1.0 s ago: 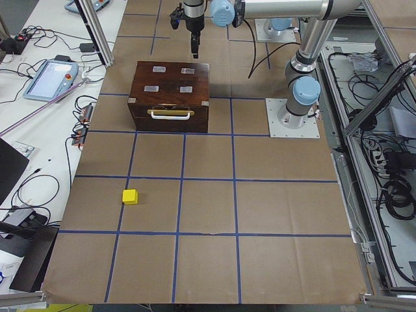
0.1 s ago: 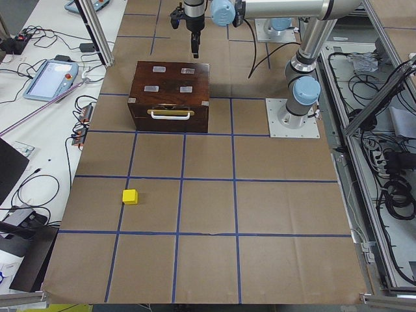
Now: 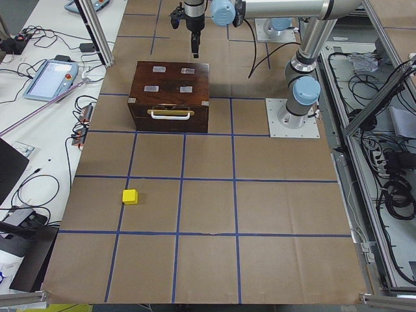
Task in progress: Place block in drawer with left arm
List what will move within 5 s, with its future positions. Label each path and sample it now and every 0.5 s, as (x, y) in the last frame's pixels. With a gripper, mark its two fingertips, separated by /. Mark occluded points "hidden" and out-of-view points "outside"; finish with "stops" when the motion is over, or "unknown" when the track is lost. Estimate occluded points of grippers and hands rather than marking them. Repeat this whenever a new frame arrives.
robot's left gripper: (196, 58)/(198, 46) (195, 58)/(196, 46) (186, 62)/(187, 49) (181, 79)/(180, 64) (180, 95)/(179, 79) (182, 106)/(181, 89) (181, 111)/(181, 93) (180, 120)/(179, 100) (178, 122)/(178, 102) (179, 126)/(179, 106) (180, 130)/(180, 110)

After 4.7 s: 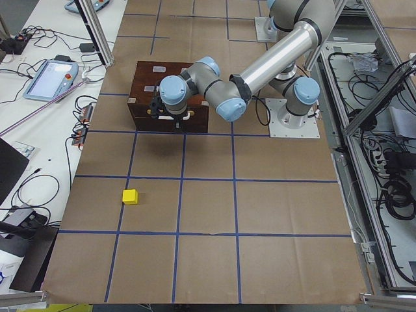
wooden drawer with white handle: (170, 109) (170, 109) (170, 109) (170, 109) (170, 109) (170, 110) (170, 110) (169, 112) (169, 115) (169, 118) (168, 120)
robot's left gripper: (180, 128)/(180, 109) (179, 131)/(180, 111) (175, 132)/(177, 114) (173, 135)/(174, 116) (170, 135)/(172, 117) (169, 136)/(171, 117) (169, 137)/(171, 118) (169, 140)/(171, 121) (169, 144)/(170, 125) (169, 150)/(170, 130) (169, 153)/(170, 134)

